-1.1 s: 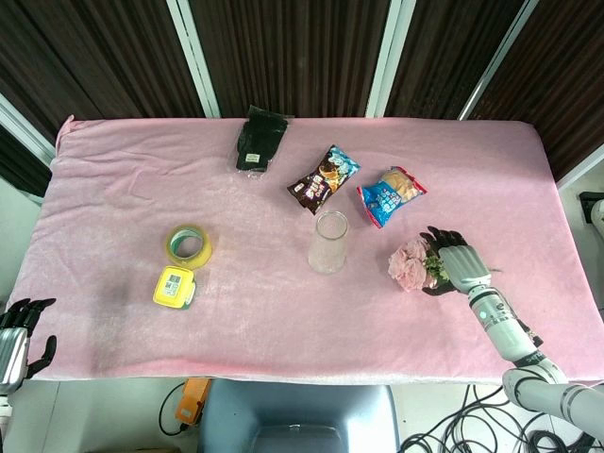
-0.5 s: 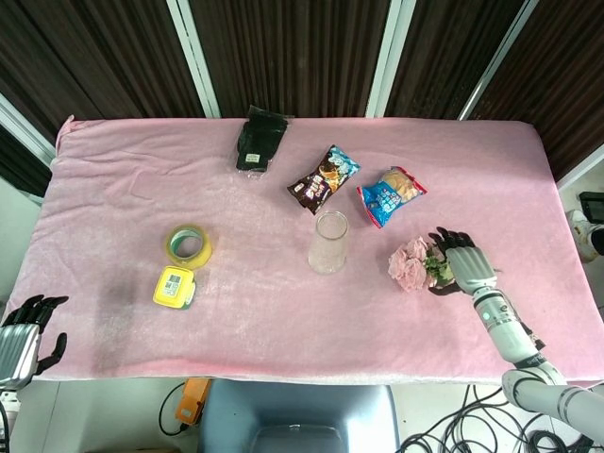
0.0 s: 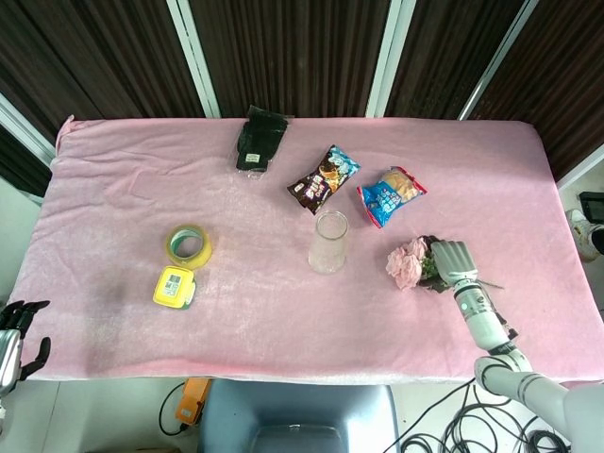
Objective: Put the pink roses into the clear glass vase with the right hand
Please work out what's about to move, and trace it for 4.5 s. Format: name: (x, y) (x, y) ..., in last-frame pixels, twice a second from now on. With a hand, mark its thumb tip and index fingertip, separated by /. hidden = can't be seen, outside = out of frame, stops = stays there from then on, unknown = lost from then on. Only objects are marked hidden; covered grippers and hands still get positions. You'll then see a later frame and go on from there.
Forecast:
pink rose bouquet: (423, 264) (438, 242) (429, 216) (384, 195) (331, 175) (301, 174) (299, 190) (314, 208) (324, 218) (327, 222)
left robot hand: (46, 339)/(48, 303) (50, 340)/(51, 304) (52, 339)/(55, 303) (48, 337)/(51, 302) (39, 335)/(40, 300) (30, 335)/(29, 300) (27, 334)/(25, 300) (32, 333)/(31, 299) (42, 333)/(42, 298) (47, 333)/(48, 298)
right robot hand: (425, 281)/(423, 243) (438, 262)/(444, 224) (425, 242)/(439, 207) (382, 223)/(390, 192) (334, 204)/(337, 176) (306, 200)/(306, 174) (305, 213)/(304, 186) (322, 231)/(318, 181) (344, 246)/(344, 165) (364, 256)/(379, 178)

